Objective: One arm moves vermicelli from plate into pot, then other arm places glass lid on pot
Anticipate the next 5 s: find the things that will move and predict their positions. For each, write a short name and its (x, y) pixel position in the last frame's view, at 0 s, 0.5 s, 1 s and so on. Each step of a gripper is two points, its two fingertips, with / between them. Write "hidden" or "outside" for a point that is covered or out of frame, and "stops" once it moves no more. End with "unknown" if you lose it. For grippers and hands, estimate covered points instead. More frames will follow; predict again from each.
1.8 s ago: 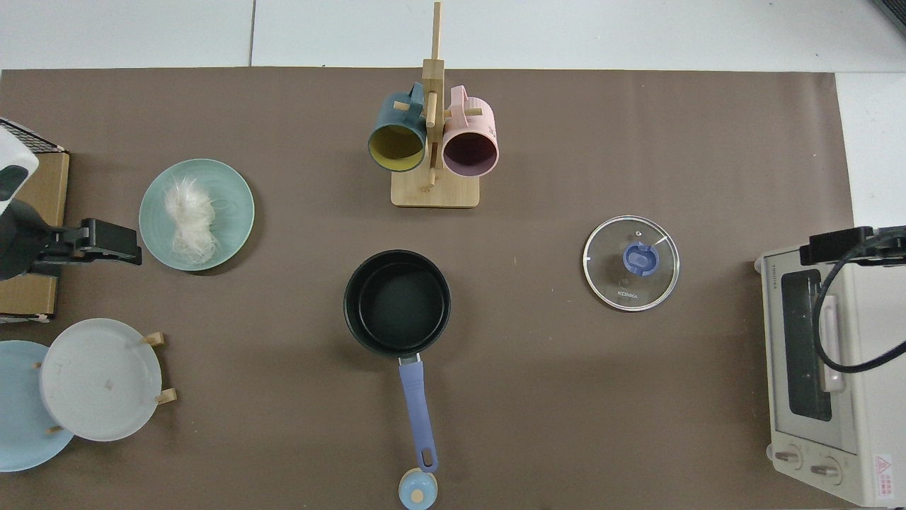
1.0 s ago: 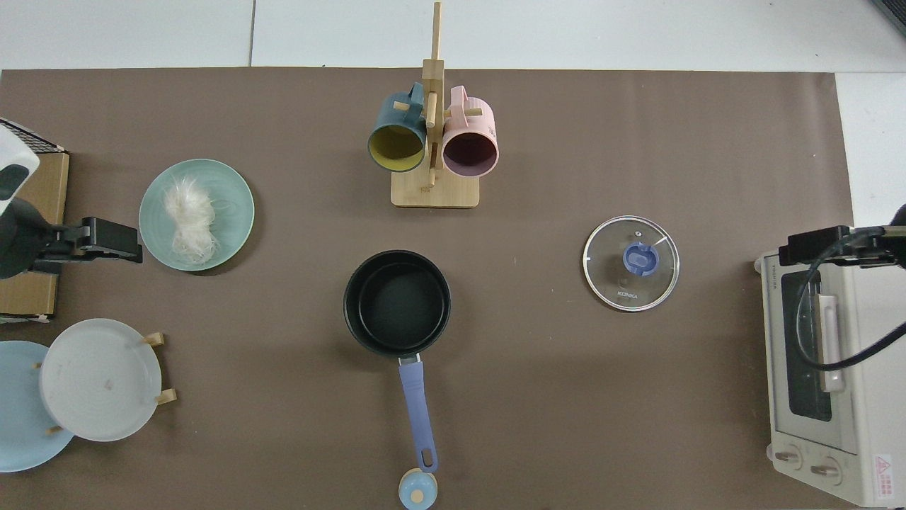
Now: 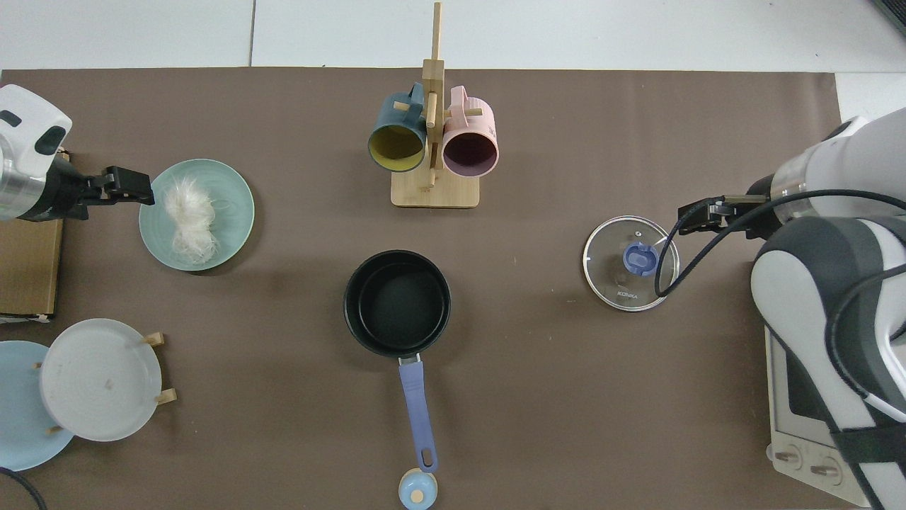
white vermicelli bundle: (190, 220) (190, 220) (190, 220) (190, 220) (190, 219) (189, 212) (212, 219) (308, 267) (376, 306) (396, 318) (406, 314)
glass lid with blue knob: (630, 264) (630, 264) (630, 264) (630, 264) (631, 263) (643, 250) (659, 244) (682, 256) (692, 259) (693, 262) (685, 269)
left gripper: (153, 201)/(153, 191) (152, 206)/(152, 196) (209, 210)/(209, 197) (207, 217)/(188, 207) (202, 212)/(191, 208) (200, 201)/(189, 196) (223, 203)/(211, 197) (321, 247)/(308, 241) (392, 290)/(379, 284) (409, 303)/(398, 297) (420, 302)/(404, 296)
right gripper: (679, 232)/(679, 220) (668, 234)/(668, 221) (630, 255)/(643, 244) (630, 265)/(648, 254) (633, 264)/(648, 253) (645, 251)/(660, 239) (661, 245)/(677, 231) (687, 258)/(704, 243) (701, 262)/(718, 248) (701, 264)/(718, 250) (693, 270)/(710, 256)

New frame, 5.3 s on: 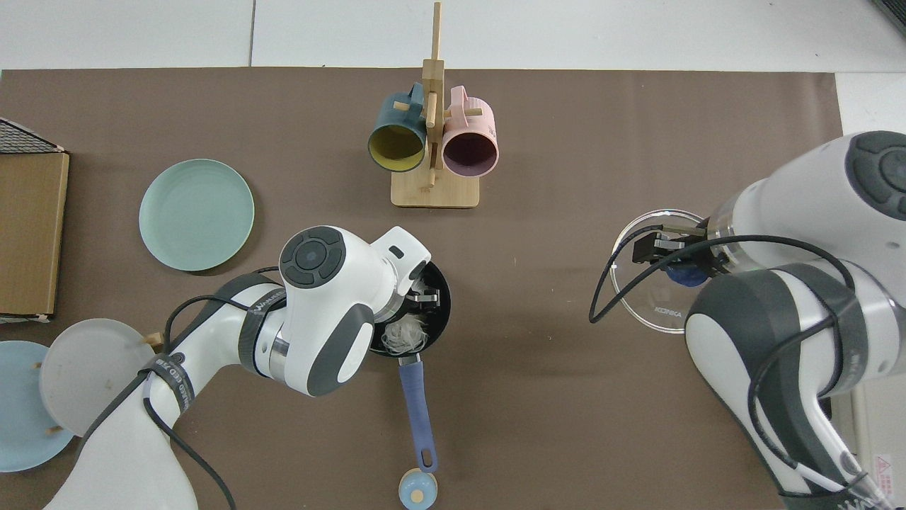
glass lid with blue knob: (672, 271) (621, 276) (576, 285) (470, 297) (416, 288) (396, 294) (388, 313) (391, 311) (395, 307) (398, 305) hidden
left gripper: (423, 303)/(401, 293) (422, 274)/(402, 266) (377, 246)/(366, 234) (224, 224)/(224, 210) (171, 245)/(171, 232) (162, 242)/(162, 230) stops
right gripper: (678, 272)/(695, 258) (624, 279)/(641, 266) (577, 288)/(594, 275) (460, 300)/(477, 287) (405, 291)/(422, 278) (385, 297)/(402, 284) (377, 316)/(394, 303) (380, 314)/(397, 301) (383, 309)/(400, 297) (384, 307)/(403, 293) (381, 303)/(407, 285)

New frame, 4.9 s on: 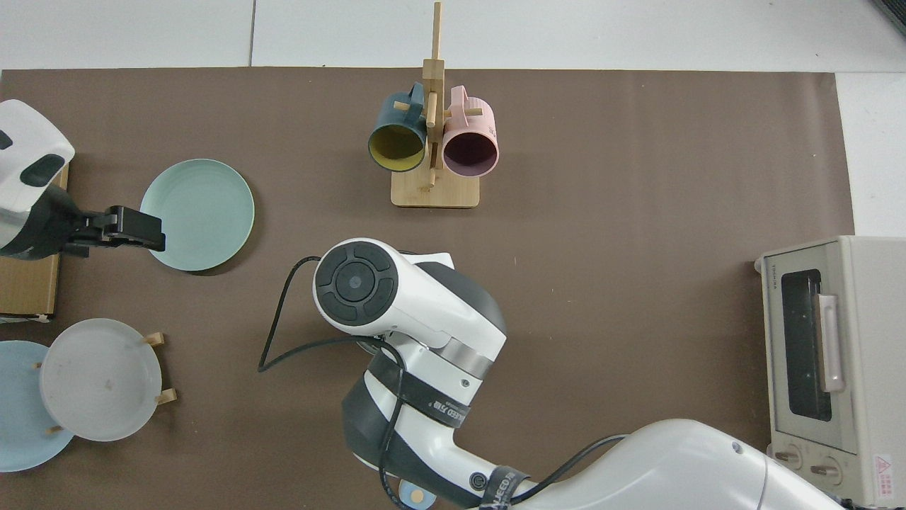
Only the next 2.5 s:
right gripper: (379, 303)/(405, 285) (385, 305)/(413, 286) (462, 224)/(472, 208) (608, 190)/(611, 173) (727, 209)/(728, 194) (776, 227)/(776, 213)

